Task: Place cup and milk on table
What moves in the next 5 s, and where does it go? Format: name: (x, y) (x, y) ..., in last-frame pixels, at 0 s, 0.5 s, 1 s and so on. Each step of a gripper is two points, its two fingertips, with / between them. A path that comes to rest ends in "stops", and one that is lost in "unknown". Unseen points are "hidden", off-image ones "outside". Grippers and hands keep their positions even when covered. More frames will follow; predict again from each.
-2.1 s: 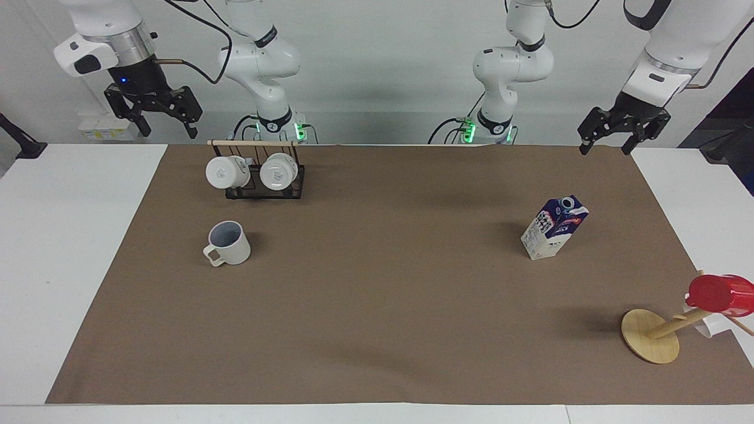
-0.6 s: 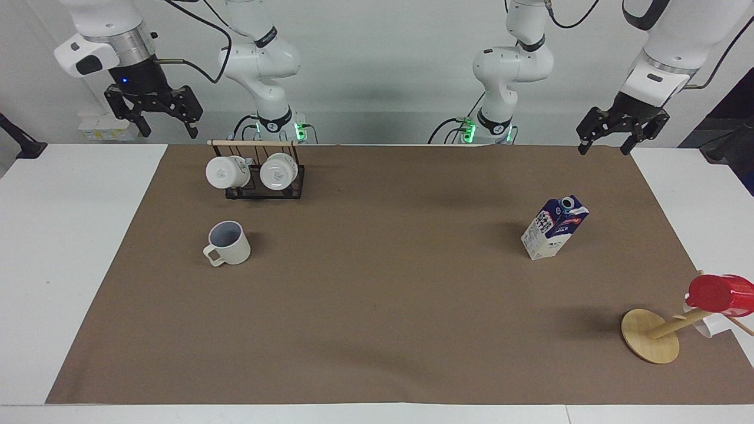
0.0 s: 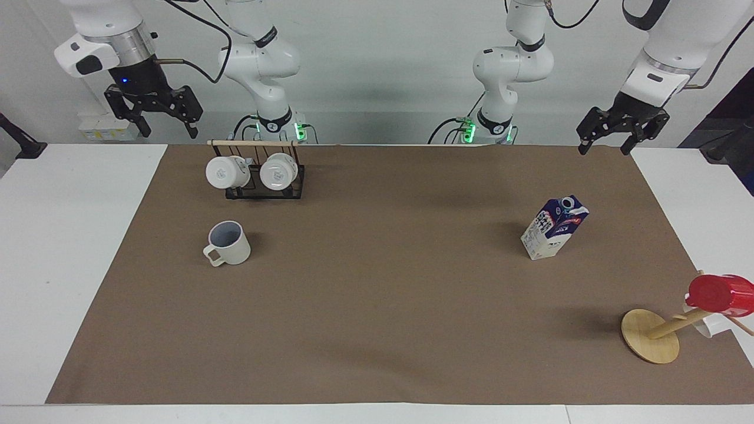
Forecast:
white mug with dark interior: (227, 243) (227, 243) (227, 243) (227, 243) (227, 243) (227, 243) (227, 243) (227, 243) (227, 243) (226, 253) (247, 256)
robot's left gripper: (585, 152)/(624, 151) (585, 152)/(624, 151) (585, 152)/(624, 151) (583, 152)/(623, 151) (582, 152)/(622, 151) (582, 152)/(622, 151) (581, 152)/(621, 152) (580, 153)/(620, 153) (573, 165)/(612, 165) (566, 183)/(604, 183) (560, 200)/(595, 200)
robot's right gripper: (149, 134)/(193, 135) (149, 134)/(193, 136) (149, 134)/(193, 136) (150, 138)/(194, 139) (189, 183)/(230, 183) (208, 228)/(246, 228) (217, 239)/(252, 240) (223, 247)/(257, 248) (229, 248)/(254, 249) (240, 252)/(242, 252) (246, 258)/(247, 259)

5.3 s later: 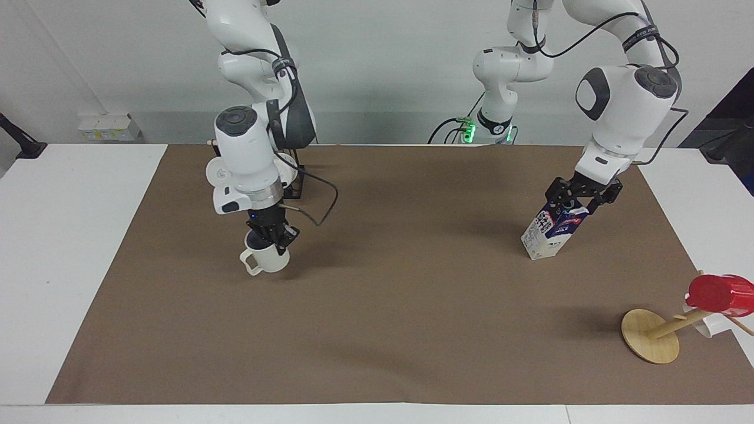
white mug with dark interior: (266, 253) (319, 238) (358, 231) (374, 230) (381, 229) stops
blue and white milk carton: (554, 227) (554, 227) (554, 228) (555, 228) (558, 228) (561, 226) (566, 219) (530, 214) (473, 205) (442, 211) (438, 218)
robot's left gripper: (554, 212)/(590, 211) (550, 222)/(584, 222) (551, 221)/(585, 220) (557, 219)/(579, 219) (560, 219)/(575, 219) (564, 217)/(578, 216) (570, 206)/(585, 205) (532, 203)/(546, 203) (473, 193)/(487, 193) (439, 198)/(453, 199) (436, 209)/(450, 209)
robot's right gripper: (277, 253)/(278, 253) (336, 239)/(338, 240) (374, 235)/(375, 236) (387, 234)/(388, 235) (395, 232)/(396, 233) (394, 233)/(395, 234) (382, 229)/(403, 240) (379, 217)/(406, 231) (326, 198)/(359, 209) (255, 196)/(292, 204) (195, 198)/(234, 201)

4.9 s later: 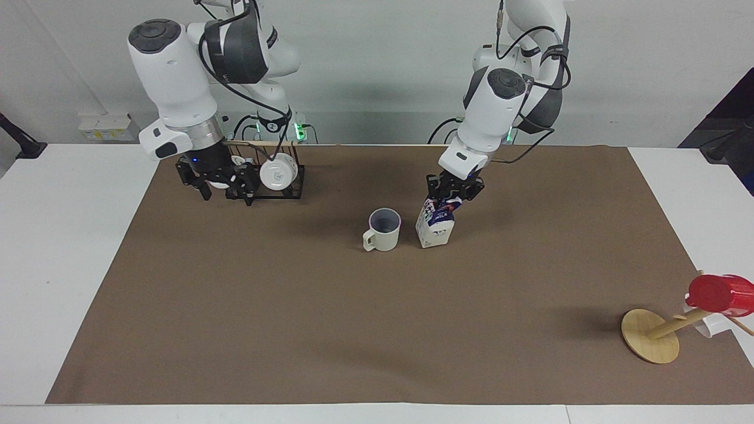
robot's left gripper: (436, 208)/(450, 209) (439, 210)/(452, 210) (440, 210)/(454, 211) (440, 210)/(454, 211) (433, 207)/(466, 209) (442, 191)/(477, 193) (498, 169)/(536, 171) (556, 155)/(594, 155) (574, 148)/(614, 147) (577, 146)/(618, 146) (588, 144)/(628, 146)
robot's right gripper: (210, 198)/(249, 203) (168, 188)/(210, 191) (149, 162)/(192, 165) (136, 135)/(180, 138) (152, 135)/(195, 138) (161, 136)/(204, 138) stops

